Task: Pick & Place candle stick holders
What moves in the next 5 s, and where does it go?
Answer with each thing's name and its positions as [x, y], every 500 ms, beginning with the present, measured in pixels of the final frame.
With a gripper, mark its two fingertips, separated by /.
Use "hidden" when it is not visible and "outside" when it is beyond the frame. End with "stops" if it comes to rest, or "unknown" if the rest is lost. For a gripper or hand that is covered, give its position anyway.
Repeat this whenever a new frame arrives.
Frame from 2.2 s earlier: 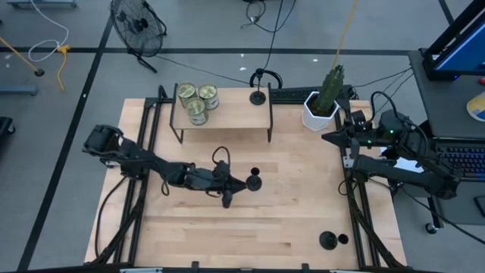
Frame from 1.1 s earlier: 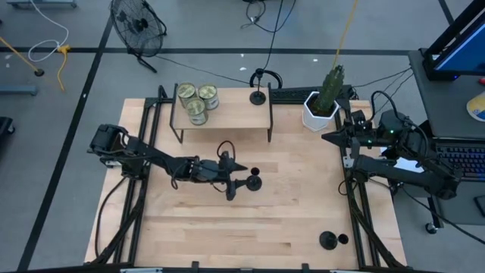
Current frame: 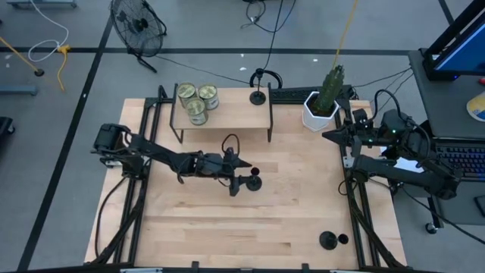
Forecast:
black candlestick holder: [254, 179] [254, 179] [254, 179] [254, 179] [256, 180] [260, 178] [258, 159] [252, 125] [244, 94] stops
robot's left gripper: [252, 166]/[254, 178] [259, 165]/[262, 180] [259, 165]/[261, 179] [258, 167]/[259, 175] [258, 168]/[259, 174] [262, 165]/[263, 171] [259, 148]/[261, 153] [254, 106]/[258, 112] [245, 78]/[250, 83] [243, 75]/[248, 79] [240, 73]/[245, 76]

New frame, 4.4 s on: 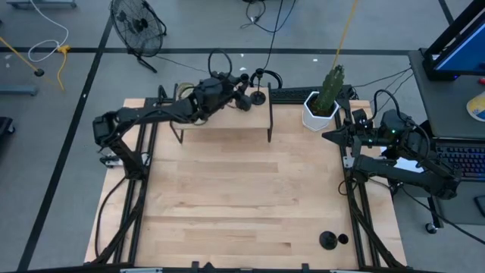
robot's left gripper: [244, 77]/[249, 80] [239, 71]/[244, 74] [240, 74]/[246, 77] [238, 72]/[248, 78] [236, 75]/[246, 83] [234, 75]/[244, 83] [234, 79]/[243, 87] [234, 86]/[243, 94] [244, 135]/[249, 146] [250, 160]/[252, 170] [243, 164]/[246, 173]
robot's right gripper: [322, 134]/[322, 134] [322, 134]/[322, 134] [322, 134]/[322, 134] [322, 134]/[322, 134] [322, 134]/[322, 134] [322, 134]/[322, 134] [322, 136]/[322, 136] [322, 136]/[322, 136] [330, 160]/[330, 160] [341, 168]/[341, 168] [338, 189]/[338, 189]

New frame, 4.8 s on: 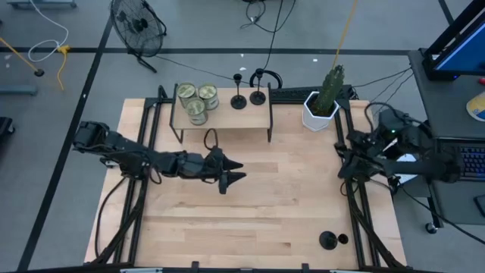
black candlestick holder: [333, 240] [333, 240] [333, 240] [333, 240] [333, 240] [333, 240] [333, 240] [333, 240] [326, 236] [318, 232] [306, 213]
robot's right gripper: [339, 176]/[339, 176] [340, 203]/[340, 203] [347, 226]/[347, 226] [354, 230]/[354, 230] [354, 230]/[355, 225] [348, 236]/[350, 225] [345, 242]/[347, 233] [345, 240]/[346, 233] [343, 241]/[343, 239] [335, 228]/[335, 228] [321, 206]/[321, 206]

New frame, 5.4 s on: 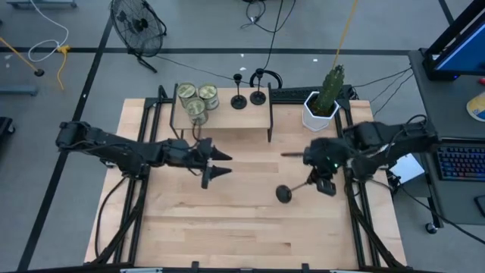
black candlestick holder: [294, 189] [280, 145] [270, 117] [266, 111] [264, 111] [261, 110] [260, 109] [260, 109] [257, 108] [253, 106] [249, 104]
robot's left gripper: [234, 160]/[234, 171] [219, 161]/[217, 172] [218, 161]/[216, 172] [218, 146]/[218, 157] stops
robot's right gripper: [309, 180]/[309, 180] [290, 139]/[290, 138] [281, 107]/[281, 106] [279, 106]/[279, 105] [276, 102]/[276, 101] [273, 103]/[273, 102] [272, 103]/[272, 102] [272, 103]/[273, 101] [269, 101]/[271, 98] [266, 97]/[268, 92] [267, 94]/[269, 89]

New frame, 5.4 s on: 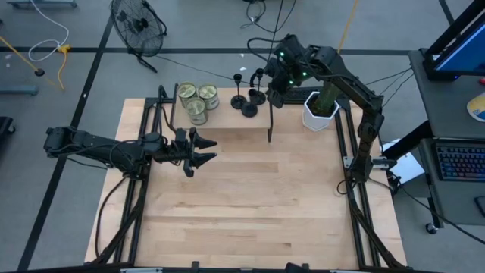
robot's left gripper: [217, 143]/[216, 154] [217, 143]/[216, 154] [218, 137]/[217, 147] [216, 126]/[215, 134] stops
robot's right gripper: [266, 94]/[269, 88] [270, 100]/[272, 94] [269, 109]/[271, 104] [260, 108]/[262, 102] [259, 103]/[261, 98] [258, 101]/[260, 96] [255, 101]/[259, 92] [254, 101]/[259, 91] [253, 98]/[258, 89] [252, 98]/[257, 88] [250, 96]/[255, 87]

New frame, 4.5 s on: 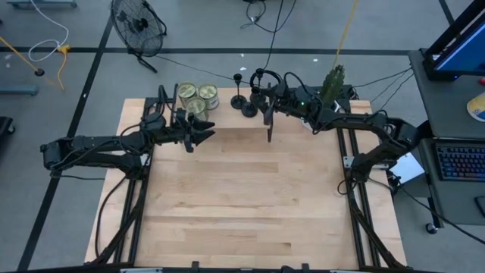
robot's right gripper: [251, 98]/[256, 89] [250, 96]/[255, 87] [250, 94]/[254, 86] [251, 91]/[254, 85] [251, 91]/[254, 85] [249, 88]/[252, 83] [250, 92]/[253, 87] [249, 94]/[252, 89] [248, 94]/[252, 87] [249, 92]/[255, 81] [270, 83]/[274, 75]

